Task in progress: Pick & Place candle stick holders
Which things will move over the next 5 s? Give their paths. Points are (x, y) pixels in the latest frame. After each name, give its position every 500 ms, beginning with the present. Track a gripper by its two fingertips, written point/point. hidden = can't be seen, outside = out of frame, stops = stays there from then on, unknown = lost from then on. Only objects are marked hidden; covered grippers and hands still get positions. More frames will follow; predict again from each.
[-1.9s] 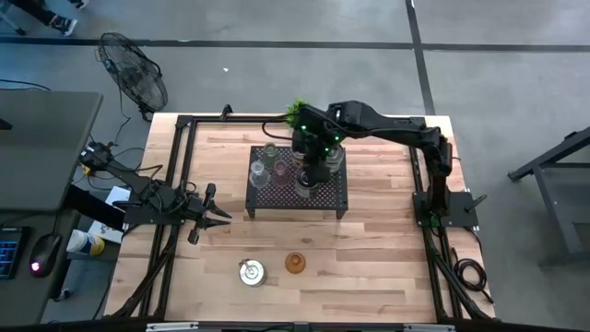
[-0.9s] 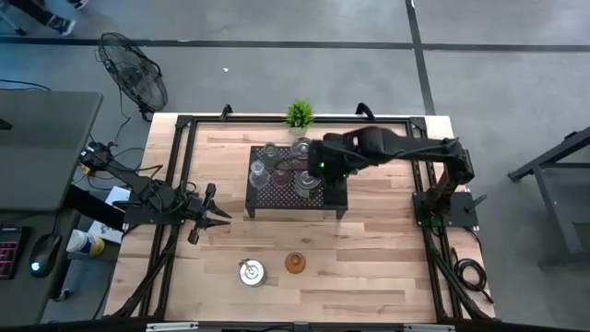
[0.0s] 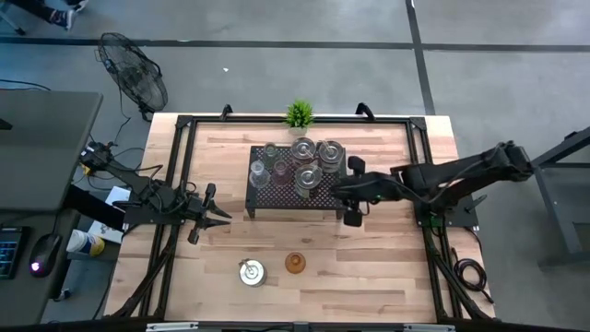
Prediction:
robot's right gripper: (328, 194)/(329, 190) (328, 206)/(328, 202) (332, 234)/(331, 230) (332, 254)/(329, 246) (319, 263)/(318, 252) (308, 265)/(307, 253) (306, 269)/(304, 257) (306, 270)/(303, 251) (299, 270)/(297, 250) (293, 272)/(291, 252) (282, 280)/(279, 259)

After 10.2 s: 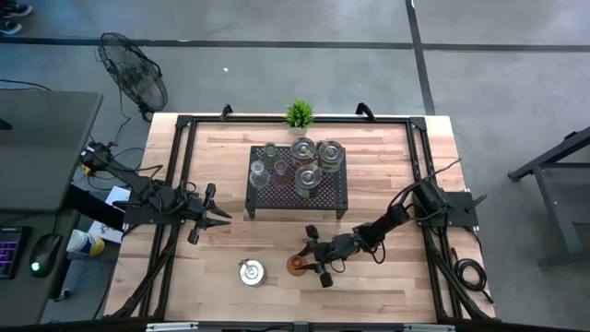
robot's left gripper: (231, 218)/(230, 223) (231, 218)/(230, 223) (230, 216)/(229, 221) (233, 214)/(232, 219) (261, 233)/(259, 238) (285, 250)/(281, 256) (294, 255)/(285, 268) (295, 258)/(286, 268) (294, 261)/(284, 270) (293, 262)/(285, 269) (289, 265)/(288, 266)

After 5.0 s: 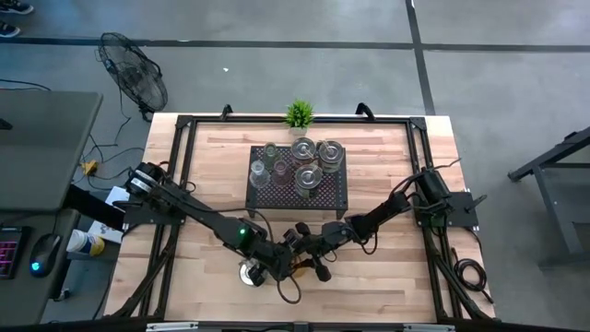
amber glass candle holder: (295, 266) (293, 266) (291, 266) (287, 256) (282, 236) (278, 216) (274, 197) hidden hidden hidden hidden
robot's left gripper: (289, 265)/(288, 266) (289, 266)/(288, 267) (285, 264)/(285, 265) (284, 251)/(283, 252) (277, 232)/(277, 233) (273, 200)/(273, 201) (272, 190)/(273, 191) stops
robot's right gripper: (290, 270)/(287, 263) (291, 271)/(287, 263) (295, 275)/(290, 261) (303, 269)/(299, 255) (309, 272)/(304, 257) stops

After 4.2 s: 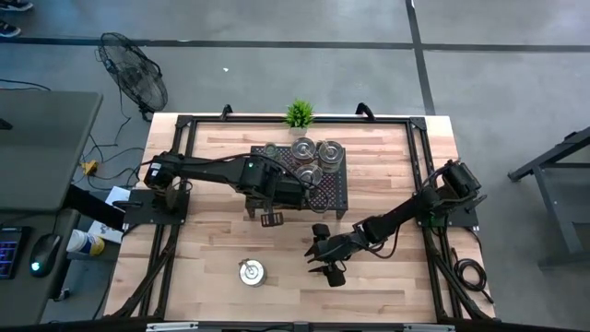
robot's left gripper: (275, 190)/(275, 191) (275, 189)/(275, 191) (275, 190)/(275, 191) (273, 188)/(273, 189) (273, 187)/(273, 191) (274, 184)/(273, 188) (274, 182)/(273, 189) (274, 179)/(273, 191) (274, 179)/(273, 191) (272, 177)/(271, 192) (261, 191)/(262, 207)

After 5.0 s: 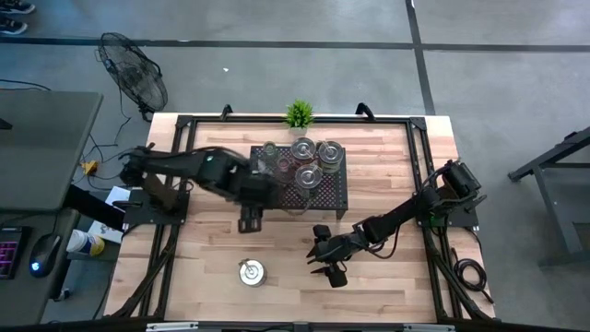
silvery clear glass candle holder: (252, 272) (252, 272) (252, 272) (252, 272) (252, 272) (252, 272) (258, 271) (278, 268) (299, 266) (318, 264) (333, 263)
robot's left gripper: (261, 191)/(262, 207) (245, 219)/(245, 237) (218, 241)/(222, 256) (226, 262)/(230, 277) (230, 266)/(231, 281) (237, 264)/(237, 279) (246, 265)/(246, 281) (268, 262)/(267, 277) (290, 255)/(287, 270) (313, 254)/(309, 269) (323, 245)/(321, 260)
robot's right gripper: (311, 273)/(307, 259) (318, 275)/(314, 261) (339, 279)/(334, 263) (340, 272)/(336, 256) (341, 271)/(336, 255) (340, 271)/(336, 254) (339, 270)/(335, 254) (340, 271)/(335, 254) (340, 270)/(335, 254) (342, 264)/(339, 248) (348, 255)/(346, 240)

